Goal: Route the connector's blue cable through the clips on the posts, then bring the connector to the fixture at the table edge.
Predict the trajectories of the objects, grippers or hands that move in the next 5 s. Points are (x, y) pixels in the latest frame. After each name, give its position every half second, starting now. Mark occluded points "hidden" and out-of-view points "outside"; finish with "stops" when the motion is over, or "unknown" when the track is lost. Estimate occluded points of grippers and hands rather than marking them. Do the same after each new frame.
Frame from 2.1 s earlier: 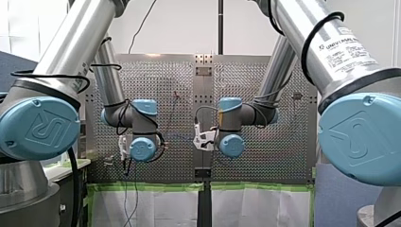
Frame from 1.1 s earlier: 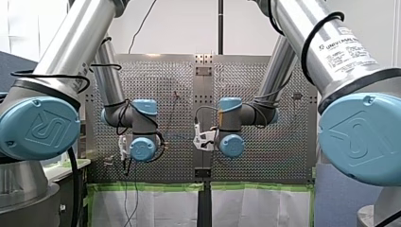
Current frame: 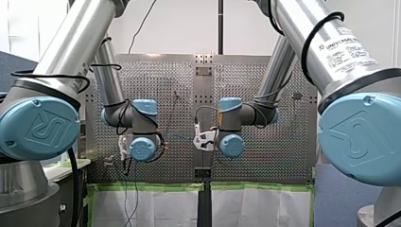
thin blue cable: (150, 152) (150, 152) (150, 152) (150, 152) (150, 152) (150, 152) (150, 152) (150, 152) (150, 154) (149, 159) (148, 162)
robot's left gripper: (157, 138) (157, 138) (157, 138) (157, 138) (157, 138) (157, 138) (157, 138) (157, 138) (157, 139) (155, 151) (155, 153)
robot's right gripper: (215, 134) (215, 134) (215, 134) (215, 134) (215, 134) (215, 134) (215, 134) (215, 134) (215, 134) (214, 151) (218, 149)

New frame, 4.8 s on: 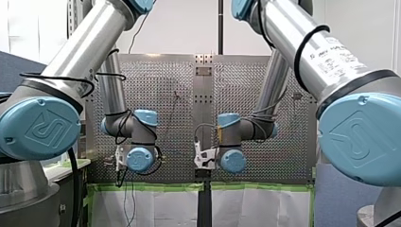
thin blue cable: (148, 163) (149, 159) (149, 156) (144, 149) (142, 144) (145, 140) (146, 140) stops
robot's left gripper: (155, 153) (155, 153) (157, 146) (153, 132) (154, 116) (157, 101) (159, 100) (159, 95) stops
robot's right gripper: (216, 153) (220, 149) (219, 145) (216, 122) (219, 104) (222, 101) (225, 103) (225, 101) (226, 98) (228, 98) (229, 96)

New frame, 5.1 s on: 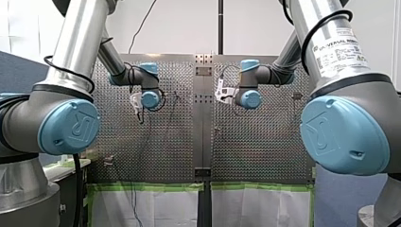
thin blue cable: (148, 139) (148, 139) (149, 140) (149, 140) (150, 140) (154, 140) (157, 141) (159, 141) stops
robot's left gripper: (159, 94) (158, 92) (160, 95) (159, 95) (159, 97) (158, 100) (160, 102) (164, 100) (168, 95) (169, 95) (172, 93)

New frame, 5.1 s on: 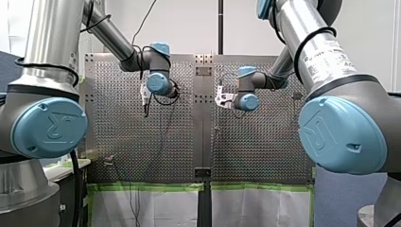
robot's left gripper: (174, 92) (185, 89) (191, 88) (189, 92) (191, 91) (192, 93) (192, 94) (191, 97) (188, 100) (191, 97) (190, 96)

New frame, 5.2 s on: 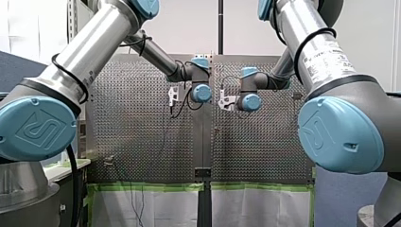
robot's left gripper: (190, 96) (192, 96) (191, 97) (193, 105) (194, 112) (194, 118) (195, 126) (197, 134) (198, 134) (202, 130) (201, 130)
robot's right gripper: (232, 104) (232, 104) (232, 105) (234, 115) (234, 110) (233, 117) (234, 124) (239, 126) (243, 129) (244, 129) (247, 127)

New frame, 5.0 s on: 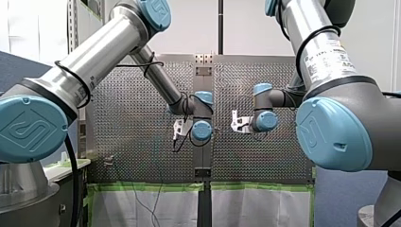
thin blue cable: (161, 149) (162, 149) (163, 149) (164, 149) (166, 148) (169, 148) stops
robot's right gripper: (247, 127) (251, 129) (254, 129) (255, 129) (256, 129) (259, 128) (255, 131) (253, 124) (253, 124) (252, 125) (251, 126)

